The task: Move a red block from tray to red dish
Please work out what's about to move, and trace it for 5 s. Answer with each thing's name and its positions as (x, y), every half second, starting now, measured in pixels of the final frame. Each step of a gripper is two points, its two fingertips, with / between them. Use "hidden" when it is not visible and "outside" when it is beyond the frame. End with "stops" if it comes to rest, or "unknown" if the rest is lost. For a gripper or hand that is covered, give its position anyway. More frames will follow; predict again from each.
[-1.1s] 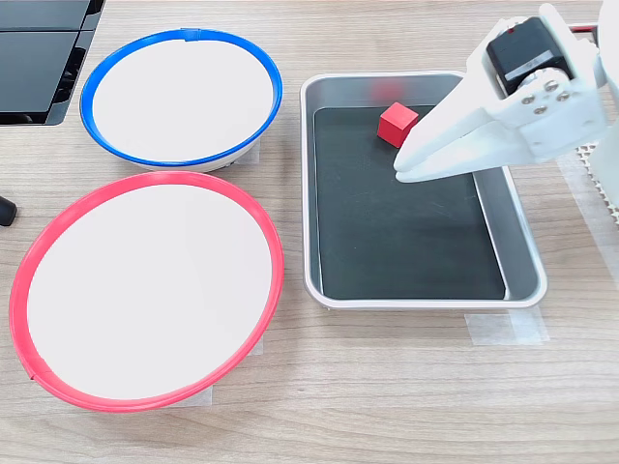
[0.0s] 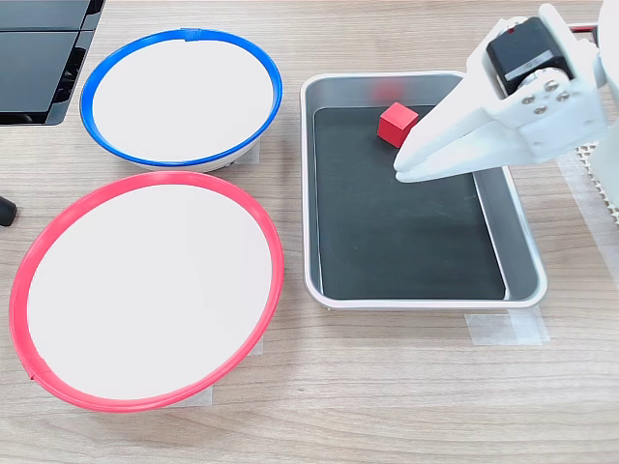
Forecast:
red block: (398, 125) (398, 125) (398, 125) (398, 125) (362, 151) (273, 216) (184, 282) (130, 320) (129, 317) (127, 314) (127, 312)
white robot gripper: (396, 167)/(398, 177) (414, 95)/(417, 106) (406, 64)/(437, 86) (379, 90)/(431, 115) (335, 128)/(381, 148) (237, 170)/(268, 185) (140, 212)/(156, 222) (124, 226)/(130, 233) (228, 198)/(232, 207) (331, 171)/(334, 180) (394, 155)/(396, 164)

